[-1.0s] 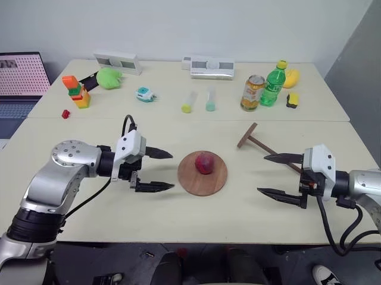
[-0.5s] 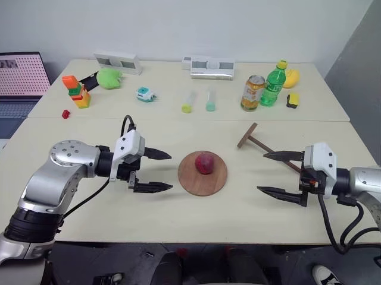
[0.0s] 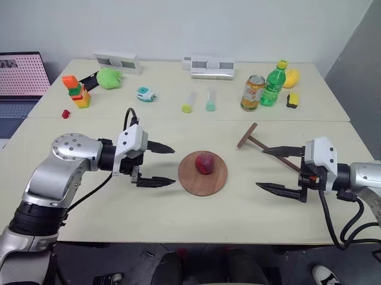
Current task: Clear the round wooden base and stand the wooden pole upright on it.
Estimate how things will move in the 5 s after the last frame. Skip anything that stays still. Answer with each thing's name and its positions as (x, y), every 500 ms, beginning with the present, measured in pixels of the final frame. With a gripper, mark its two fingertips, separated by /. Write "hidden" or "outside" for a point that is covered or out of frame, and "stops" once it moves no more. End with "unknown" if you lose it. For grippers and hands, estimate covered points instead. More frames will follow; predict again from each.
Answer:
red apple: (205, 163) (207, 163) (205, 163) (192, 137) (140, 112) (141, 124) (129, 127) (120, 131) (124, 129) (121, 129) (118, 129)
wooden pole with round top: (274, 153) (277, 154) (275, 153) (274, 153) (276, 153) (274, 153) (274, 153) (273, 153) (270, 147) (263, 132) (255, 117)
left gripper: (175, 151)/(176, 181) (203, 148)/(202, 175) (211, 153)/(209, 175) (198, 130)/(201, 148) (142, 106)/(149, 116) (142, 118)/(154, 123) (136, 103)/(152, 113) (154, 117)/(164, 140) (179, 156)/(173, 186) (180, 159)/(175, 189) (182, 162)/(178, 193)
right gripper: (262, 151)/(255, 183) (258, 157)/(254, 189) (250, 153)/(244, 185) (248, 147)/(239, 177) (235, 140)/(224, 168) (234, 135)/(221, 162) (238, 134)/(224, 159) (253, 136)/(241, 155) (268, 139)/(257, 148) (260, 131)/(252, 138) (251, 122)/(246, 128)

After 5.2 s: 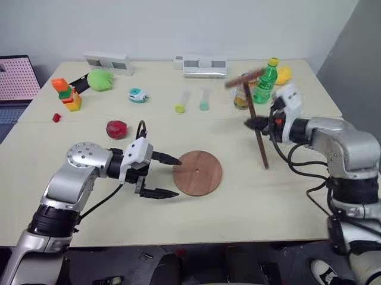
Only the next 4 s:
wooden pole with round top: (252, 112) (210, 100) (194, 118) (192, 121) (195, 122) (194, 124) (193, 126) stops
left gripper: (182, 163)/(179, 194) (169, 159)/(167, 190) (168, 161)/(165, 192) stops
right gripper: (248, 119)/(244, 123) (198, 112)/(194, 116) (187, 128)/(183, 132) (184, 132)/(181, 137) (187, 132)/(184, 137) (187, 134)/(183, 139) (187, 135)/(183, 140) (187, 136)/(184, 141) (192, 143)/(183, 154)

